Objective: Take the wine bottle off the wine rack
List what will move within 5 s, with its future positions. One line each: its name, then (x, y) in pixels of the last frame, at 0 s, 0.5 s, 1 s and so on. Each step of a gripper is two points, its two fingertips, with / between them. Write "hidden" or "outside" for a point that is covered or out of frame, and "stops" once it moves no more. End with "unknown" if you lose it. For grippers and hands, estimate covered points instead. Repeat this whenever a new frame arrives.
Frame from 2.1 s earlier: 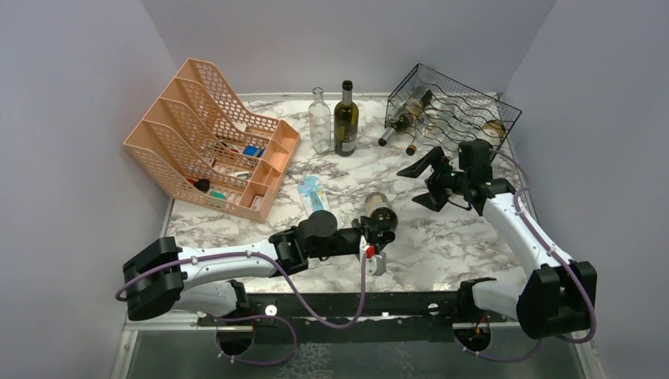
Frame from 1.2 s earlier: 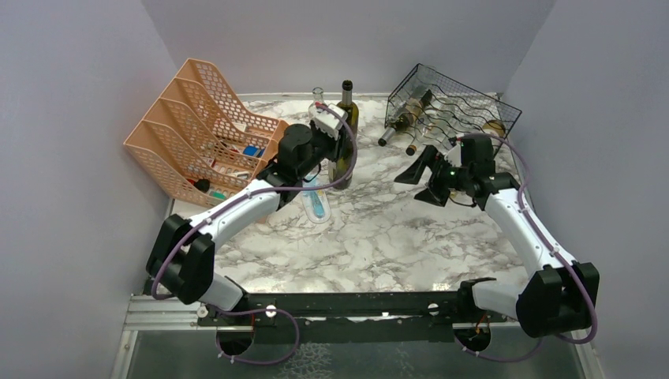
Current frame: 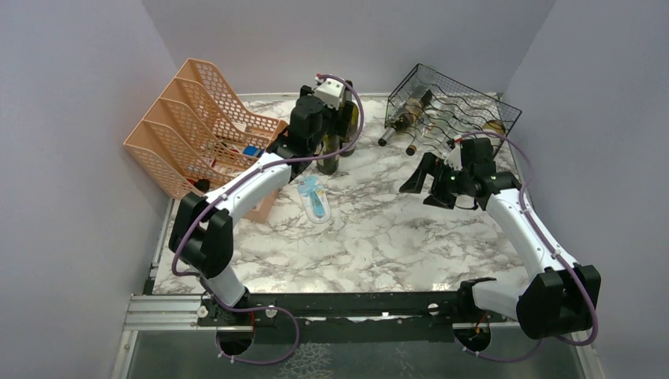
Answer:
clear glass bottle: (408, 108) (408, 108) (408, 108) (408, 108) (408, 108) (408, 107) (407, 105) (414, 102) (428, 104) (437, 110) (432, 123)
robot's left gripper: (318, 102)/(346, 112) (296, 99)/(330, 112) (284, 111)/(319, 123) (288, 109)/(321, 123) (293, 110)/(324, 124) (291, 103)/(316, 113) (279, 99)/(306, 105) (281, 99)/(307, 105) (284, 102)/(309, 108) (286, 102)/(310, 109) (290, 101)/(314, 110)
robot's right gripper: (402, 189)/(424, 201) (404, 186)/(427, 199) (413, 174)/(439, 185) (403, 147)/(424, 164) (402, 99)/(421, 117) (399, 95)/(416, 113) (393, 91)/(405, 108) (402, 90)/(410, 106) (431, 94)/(435, 110) (436, 102)/(440, 117) (437, 117)/(441, 132)

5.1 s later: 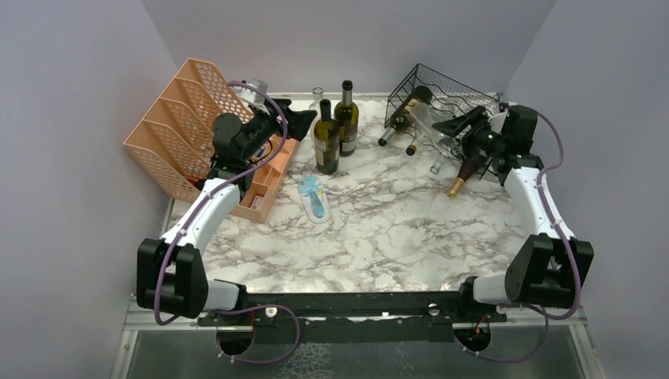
clear glass bottle: (431, 127) (420, 176) (410, 195) (395, 208) (388, 211) (385, 213) (374, 202) (351, 174) (339, 159) stops
robot's left gripper: (292, 100)/(316, 111) (356, 143)/(368, 179) (383, 193)/(381, 229) (393, 206)/(392, 240) (396, 210)/(394, 240) (396, 211)/(395, 234) (391, 205)/(393, 227) (358, 154)/(368, 171) (338, 143)/(350, 155) stops
robot's right gripper: (435, 126)/(439, 141) (423, 175)/(431, 188) (410, 198)/(419, 207) (390, 218)/(401, 225) (383, 225)/(395, 230) (382, 218)/(399, 223) (403, 182)/(431, 185) (414, 173)/(444, 178) (417, 166)/(446, 169) stops

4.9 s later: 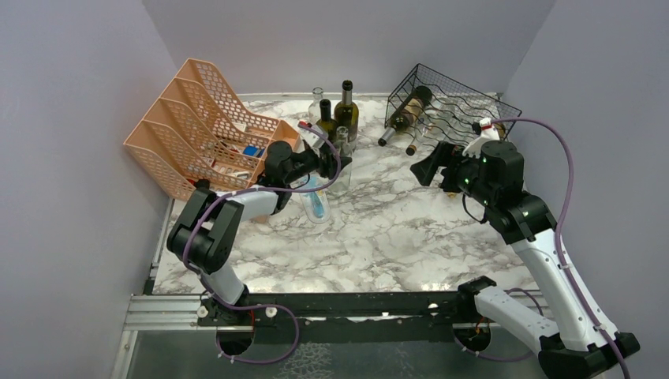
green wine bottle with brown label: (408, 114) (408, 114) (408, 114) (408, 114) (408, 114) (408, 114) (408, 114) (408, 114) (408, 113) (403, 120) (394, 139)
robot's left gripper: (339, 145)/(351, 157) (333, 130)/(353, 152) (314, 106)/(339, 134) (308, 108)/(335, 134) (310, 110)/(336, 135) (297, 104)/(323, 125) (289, 104)/(314, 120) (288, 105)/(313, 120) (287, 107)/(311, 120) (284, 104)/(308, 116) (282, 102)/(305, 114)
robot's right gripper: (414, 166)/(442, 170) (415, 166)/(443, 171) (408, 166)/(435, 170) (389, 173)/(415, 180) (384, 170)/(409, 177) (374, 131)/(399, 140) (377, 133)/(396, 147) (379, 136)/(391, 146) (381, 134)/(388, 140) (378, 140)/(384, 146) (371, 165)/(377, 170)

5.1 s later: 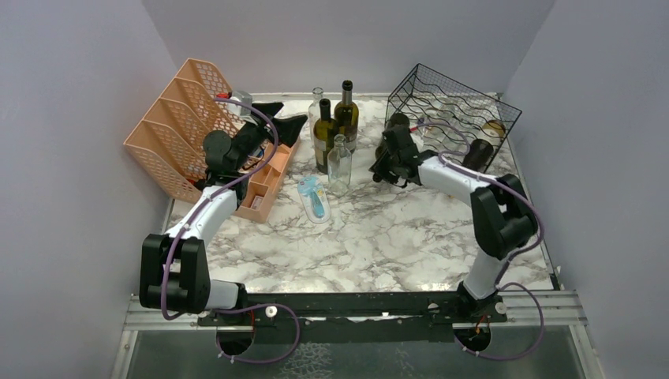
green wine bottle with brown label: (392, 143) (394, 172) (392, 194) (391, 221) (395, 232) (397, 232) (399, 231) (383, 212) (353, 187) (348, 185) (344, 187)
robot's left gripper: (282, 102)/(305, 114) (300, 103)/(323, 124) (383, 178)/(383, 219) (399, 220)/(390, 255) (404, 222)/(399, 254) (405, 218)/(401, 250) (401, 218)/(400, 249) (380, 197)/(393, 224) (347, 171)/(367, 188) (340, 171)/(362, 186) (335, 166)/(361, 182)
robot's right gripper: (372, 169)/(379, 174) (389, 201)/(396, 205) (398, 225)/(407, 227) (407, 255)/(415, 255) (408, 262)/(415, 262) (403, 253)/(417, 253) (405, 201)/(434, 202) (467, 169)/(496, 175) (455, 168)/(485, 175) (448, 170)/(479, 177) (446, 171)/(476, 177)

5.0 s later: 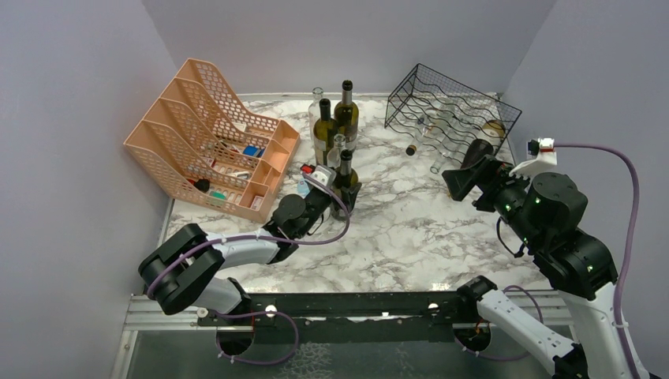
clear glass bottle: (451, 139) (451, 139) (451, 139) (451, 139) (451, 139) (451, 139) (451, 139) (451, 139) (444, 150) (437, 161) (424, 185)
robot's left gripper: (335, 167)/(361, 182) (327, 152)/(357, 170) (282, 130)/(321, 147) (260, 128)/(299, 135) (261, 129)/(300, 136) (263, 129)/(302, 136) (264, 130)/(303, 136) (265, 130)/(303, 136) (263, 129)/(301, 136) (261, 128)/(299, 134) (300, 122)/(331, 146)
robot's right gripper: (446, 171)/(476, 177) (443, 172)/(473, 178) (436, 169)/(468, 175) (425, 175)/(458, 182) (427, 167)/(459, 176) (430, 162)/(455, 170) (427, 163)/(445, 171) (430, 161)/(438, 166) (429, 169)/(436, 174) (425, 188)/(432, 193) (424, 212)/(432, 216)

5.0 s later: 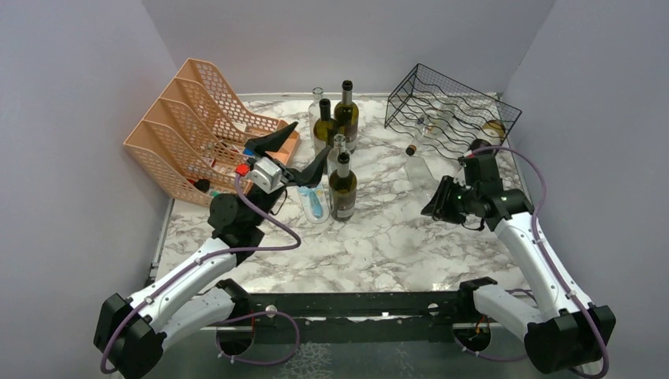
clear glass bottle: (424, 183) (417, 211) (408, 235) (403, 240) (401, 241) (396, 238) (388, 222) (381, 199) (378, 197) (371, 206) (365, 215)
robot's left gripper: (299, 122)/(330, 145) (396, 196)/(394, 241) (411, 225)/(407, 262) (414, 216)/(414, 250) (415, 227)/(414, 249) (414, 228)/(414, 250) (403, 206)/(409, 230) (384, 178)/(395, 197) (380, 181)/(393, 199) (371, 191)/(385, 206) (365, 200)/(380, 213)
robot's right gripper: (424, 212)/(432, 215) (419, 237)/(427, 240) (419, 250)/(426, 251) (418, 251)/(424, 253) (417, 252)/(424, 254) (417, 218)/(438, 221) (438, 184)/(466, 189) (436, 183)/(464, 190) (434, 184)/(461, 191) stops

